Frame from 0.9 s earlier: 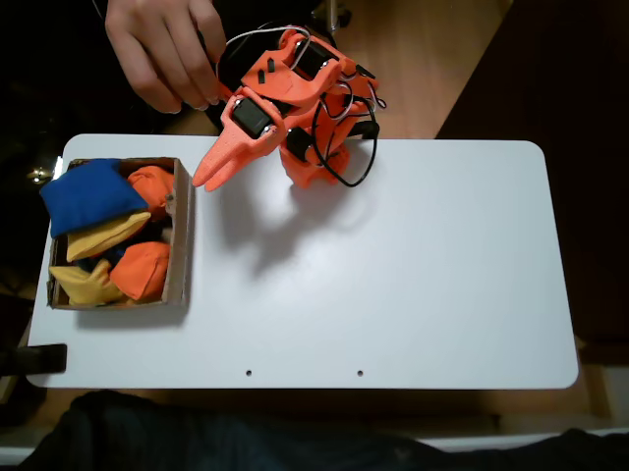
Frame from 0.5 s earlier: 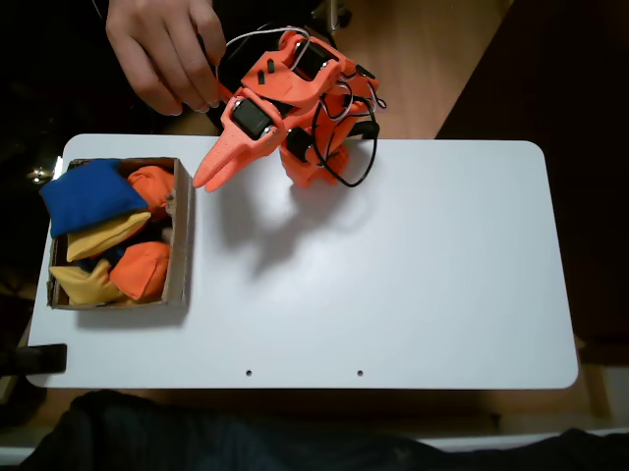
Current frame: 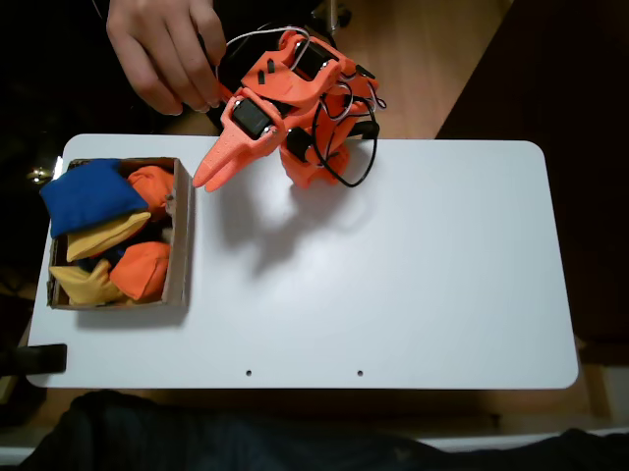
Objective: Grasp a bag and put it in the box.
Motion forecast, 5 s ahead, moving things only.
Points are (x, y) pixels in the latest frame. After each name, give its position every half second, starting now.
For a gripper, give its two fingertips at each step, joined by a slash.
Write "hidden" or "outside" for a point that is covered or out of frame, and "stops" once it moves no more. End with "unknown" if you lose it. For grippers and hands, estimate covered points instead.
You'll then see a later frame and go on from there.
gripper: (204, 193)/(194, 189) (209, 200)/(200, 197) (226, 214)/(219, 212) (250, 229)/(245, 228) (282, 252)/(281, 253) (304, 261)/(304, 261) (316, 259)/(316, 259) (321, 254)/(321, 254) (321, 248)/(321, 248) (319, 243)/(319, 243) (314, 240)/(314, 240)

